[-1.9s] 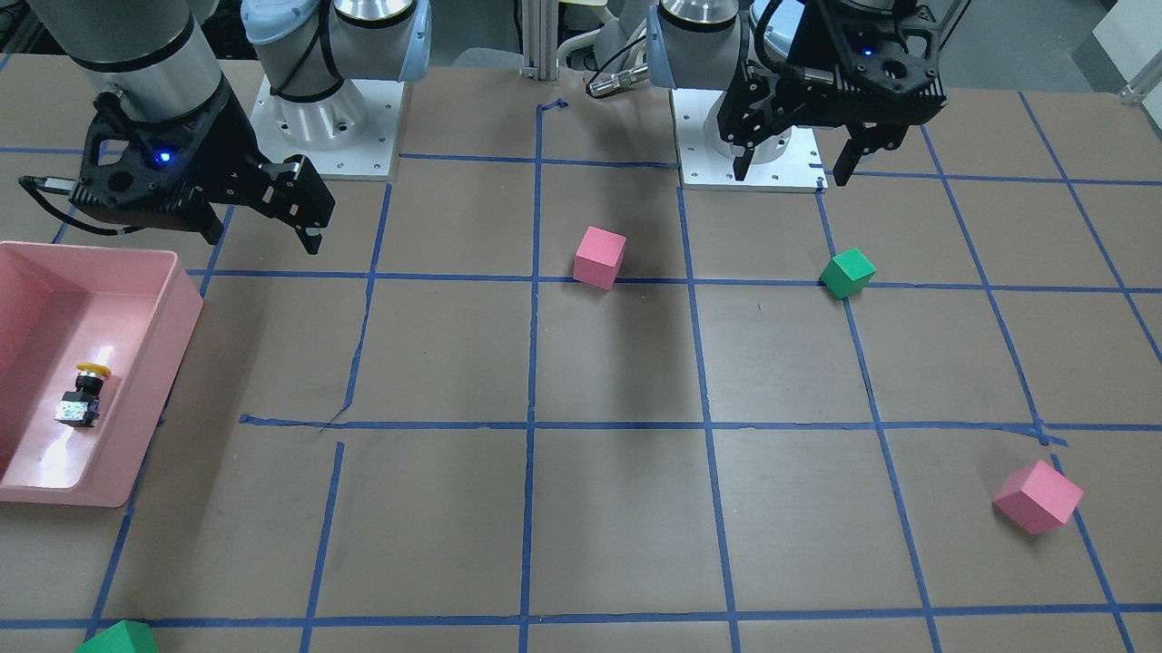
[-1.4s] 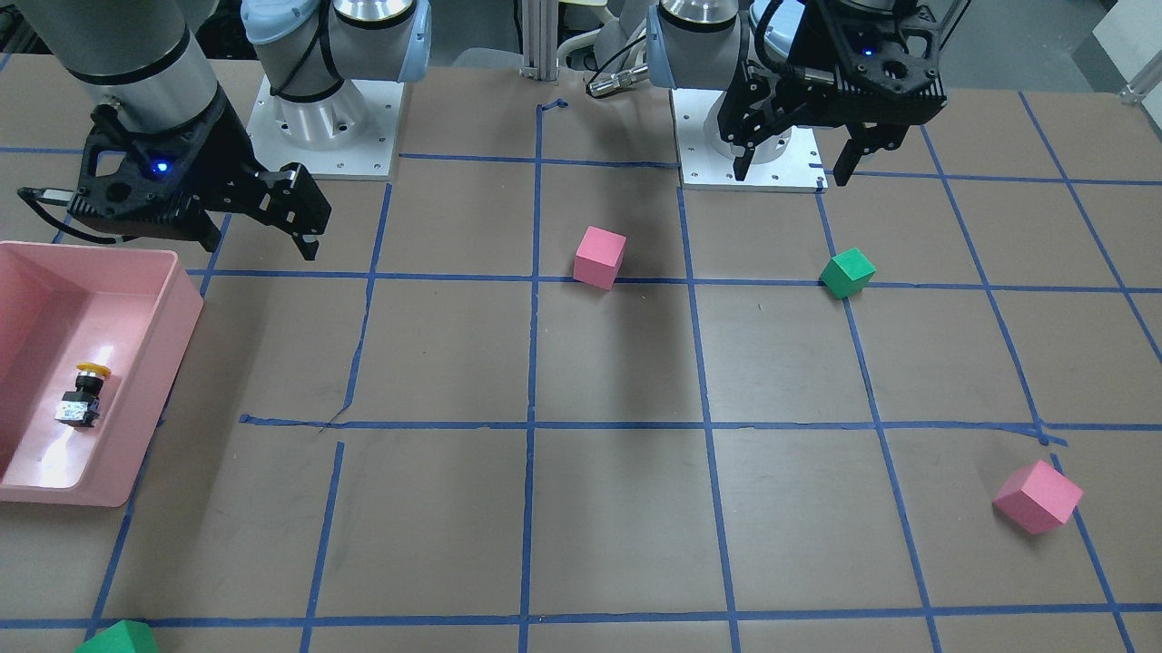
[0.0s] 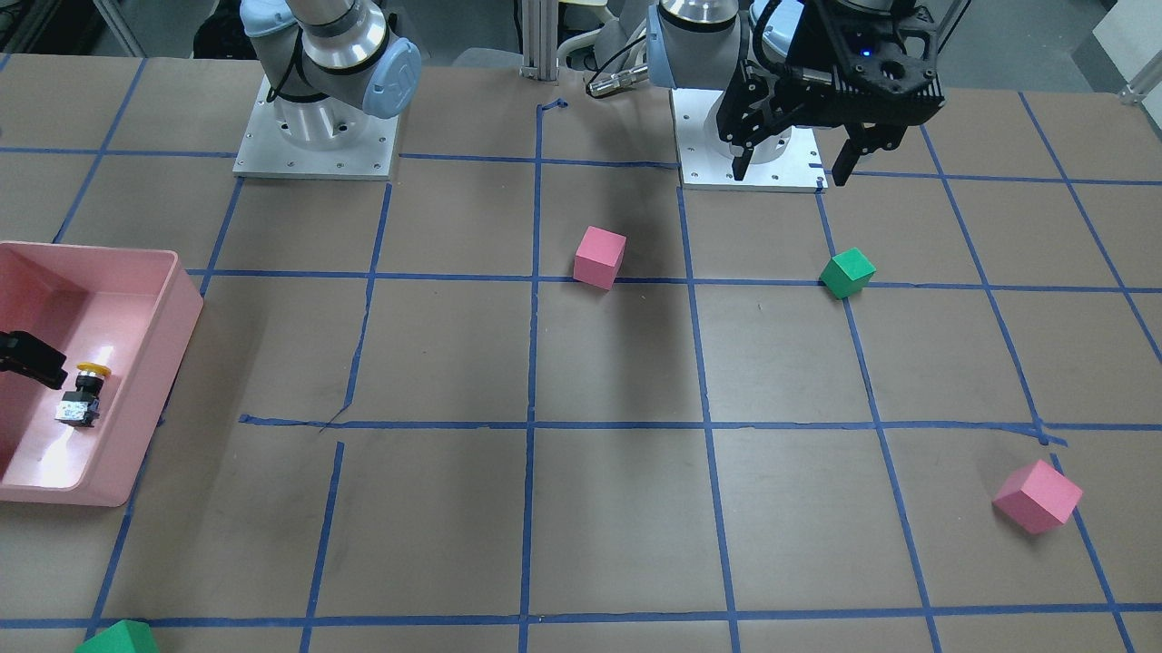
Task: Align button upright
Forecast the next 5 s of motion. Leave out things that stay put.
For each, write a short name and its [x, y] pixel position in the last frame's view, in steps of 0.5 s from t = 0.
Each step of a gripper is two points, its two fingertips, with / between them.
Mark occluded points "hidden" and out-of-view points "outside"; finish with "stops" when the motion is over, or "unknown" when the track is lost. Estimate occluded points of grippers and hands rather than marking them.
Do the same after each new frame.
yellow-capped black push button: [82, 395] [82, 395] [82, 395] [82, 395] [82, 395] [82, 395] [80, 396] [78, 397] [95, 399] [183, 408] [271, 417]
robot's right gripper: [57, 380]/outside [86, 386]/[19, 373] [92, 388]/[28, 376] [88, 397]/[24, 386] [93, 410]/[30, 400] [104, 410]/[40, 403] [111, 409]/[51, 404] [101, 410]/[73, 408] [84, 415]/[55, 413] [36, 431]/[1, 429] [171, 434]/[132, 431]

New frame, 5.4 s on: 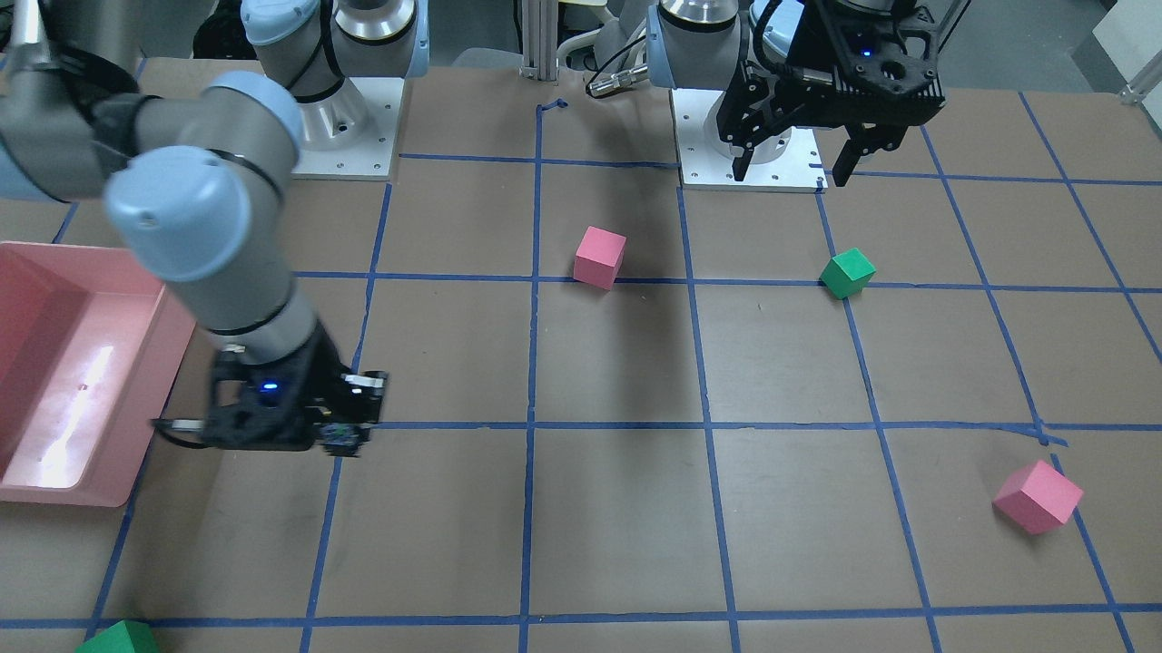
yellow-capped black push button: [345, 424] hidden hidden hidden hidden hidden [543, 395] stops
robot's right gripper: [365, 432]/[330, 431] [520, 417]/[489, 420] [557, 415]/[528, 418] [558, 409]/[530, 412] [560, 402]/[533, 405] [561, 400]/[530, 404] [571, 389]/[515, 397] [514, 373]/[441, 379] [383, 316]/[295, 316] [339, 269]/[241, 268] [333, 248]/[234, 246]

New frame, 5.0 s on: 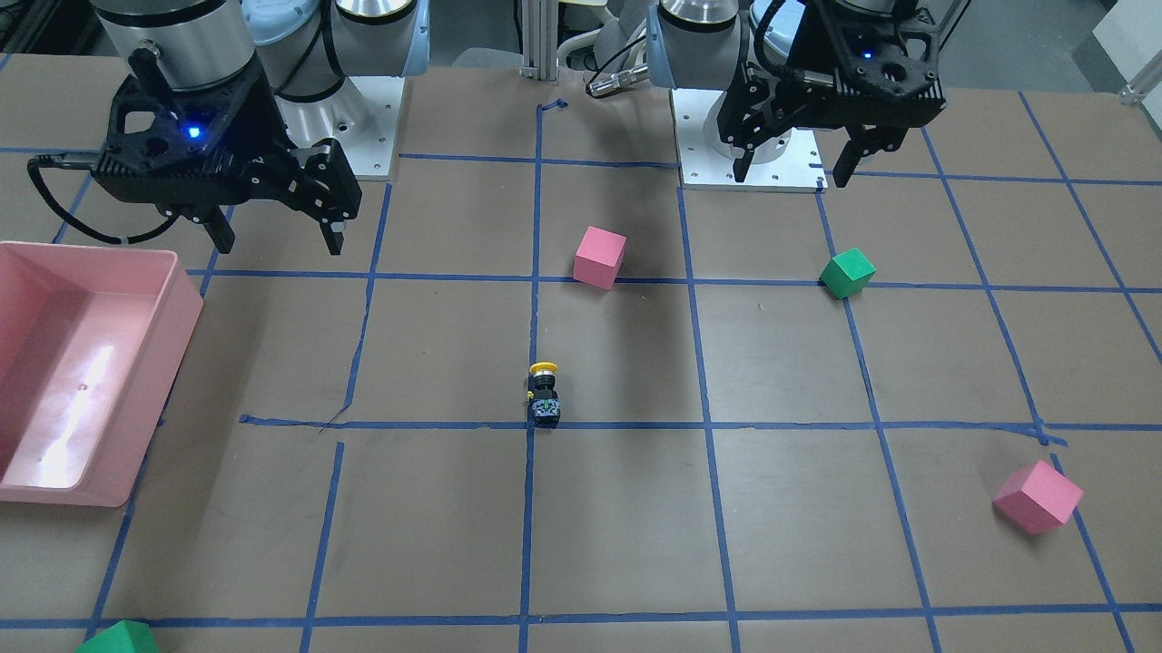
robot's right gripper: [333, 248]/[234, 246] [317, 225]/[215, 222] [301, 225]/[199, 220] [303, 227]/[203, 221] [305, 228]/[205, 222] stops

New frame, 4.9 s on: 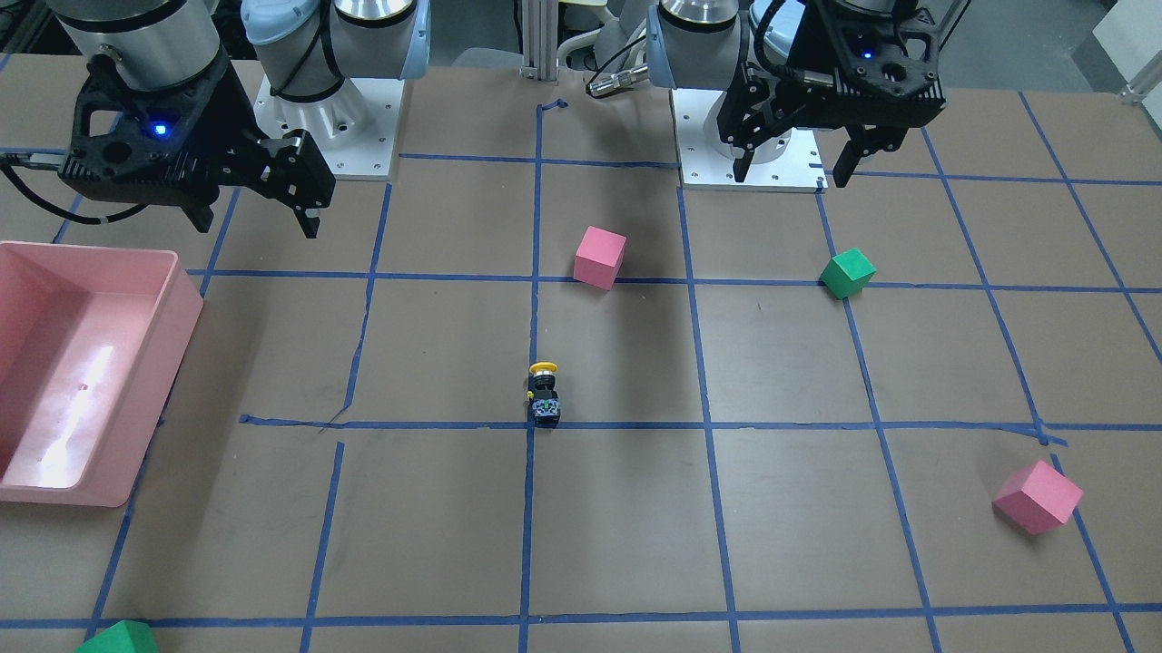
robot's left gripper: [833, 181]/[742, 178] [831, 185]/[740, 182] [802, 212]/[717, 213] [709, 252]/[632, 260] [633, 294]/[563, 300] [596, 328]/[530, 327] [585, 362]/[523, 359] [581, 371]/[520, 368] [574, 374]/[515, 368] [561, 379]/[520, 374] [555, 393]/[527, 390]

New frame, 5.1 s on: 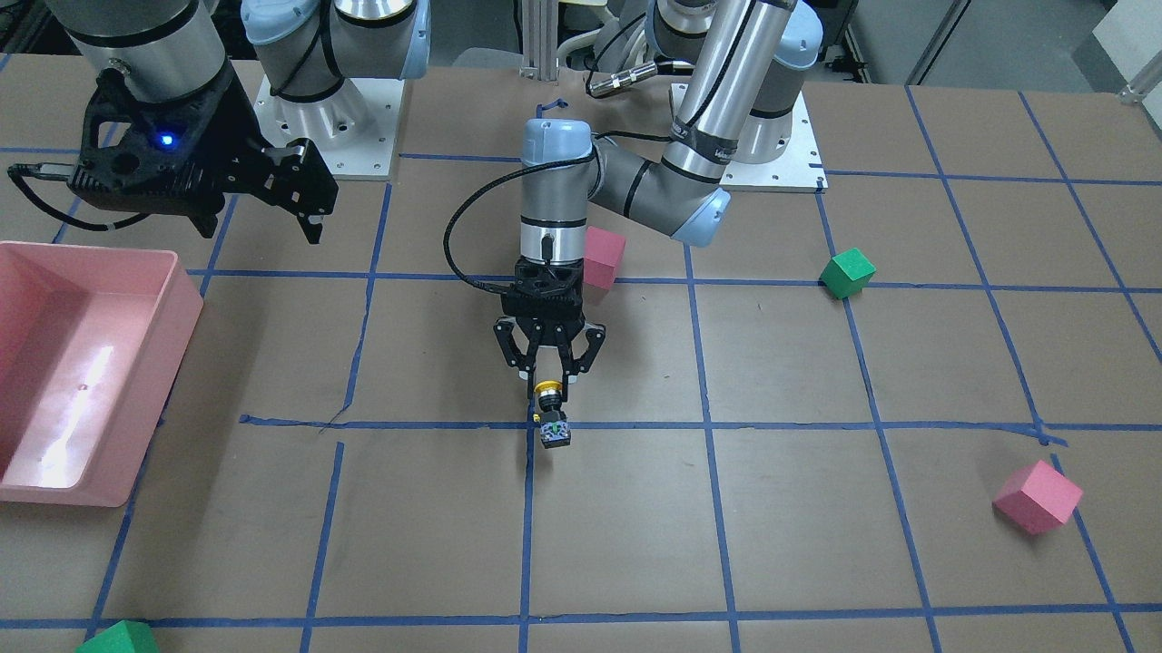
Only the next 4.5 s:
yellow-capped black push button: [552, 415] [575, 389] [555, 387] [530, 388] [523, 391] [527, 395] stops
robot's left gripper: [563, 400]/[534, 397] [584, 376]/[554, 380] [556, 345]/[531, 357] [531, 367]/[510, 384] [529, 380]/[509, 397] [534, 381]/[508, 400] [576, 371]/[525, 407] [682, 287]/[608, 296] [792, 256]/[702, 248] [813, 250]/[718, 242]

